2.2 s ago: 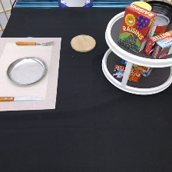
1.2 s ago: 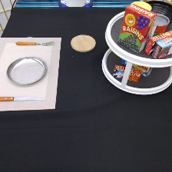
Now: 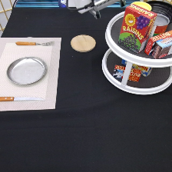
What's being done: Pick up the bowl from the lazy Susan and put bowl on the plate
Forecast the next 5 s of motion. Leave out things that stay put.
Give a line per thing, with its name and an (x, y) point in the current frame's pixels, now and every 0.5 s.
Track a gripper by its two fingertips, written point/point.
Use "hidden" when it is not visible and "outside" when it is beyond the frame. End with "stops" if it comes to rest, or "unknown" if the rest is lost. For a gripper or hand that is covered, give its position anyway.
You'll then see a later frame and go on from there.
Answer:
black bowl: (159, 13) (159, 13) (159, 13) (158, 13) (154, 12) (148, 12) (144, 12) (144, 12) (144, 12) (142, 13) (138, 14)
red raisins box: (137, 29) (137, 29) (137, 29) (138, 29) (143, 31) (150, 33) (156, 34) (156, 34) (156, 34) (158, 34) (164, 35)
green can with yellow lid: (138, 19) (138, 19) (138, 19) (138, 20) (139, 22) (140, 24) (142, 26) (142, 26) (142, 26) (143, 26) (146, 28)
gripper: (100, 17)/(120, 7) (103, 26)/(122, 15) (104, 34)/(121, 22) (103, 38)/(119, 26) (104, 42)/(120, 29) (104, 49)/(121, 37) (104, 51)/(121, 38) (101, 41)/(118, 27) (99, 34)/(116, 22) (100, 34)/(117, 24) (99, 39)/(117, 30)

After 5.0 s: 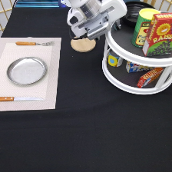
black bowl: (138, 14) (134, 16) (132, 17) stops
red raisins box: (164, 35) (169, 34) (170, 33) stops
green can with yellow lid: (146, 28) (150, 29) (153, 30) (155, 30) stops
gripper: (99, 39)/(117, 30) (99, 45)/(117, 35) (101, 48)/(120, 38) (107, 51)/(126, 39) (104, 48)/(123, 34) (98, 30)/(119, 15) (94, 14)/(116, 1) (95, 7)/outside (102, 8)/(125, 1) (100, 15)/(121, 10) (104, 16)/(124, 12)

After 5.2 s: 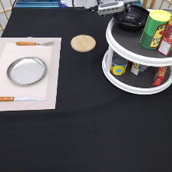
black bowl: (131, 17) (131, 17) (132, 13) (129, 5) (111, 9) (93, 15) (72, 19) (50, 21) (27, 23) (19, 43) (22, 57)
gripper: (104, 16)/(125, 12) (110, 16)/(119, 15) (115, 10)/(116, 10) outside (93, 3)/(93, 3) (80, 8)/(81, 8) (62, 12)/(62, 12) (43, 14)/(43, 14) (30, 17)/(30, 18) (24, 36)/(24, 36) (29, 48)/(29, 48)

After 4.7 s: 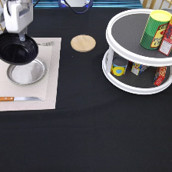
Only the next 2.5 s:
black bowl: (17, 49) (25, 60) (27, 63) (22, 62) (24, 65) (24, 67)
gripper: (24, 40)/(24, 40) (32, 50)/(31, 50) (32, 53)/(31, 53) (28, 53)/(28, 53) (30, 55)/(30, 56) (34, 53)/(33, 56)

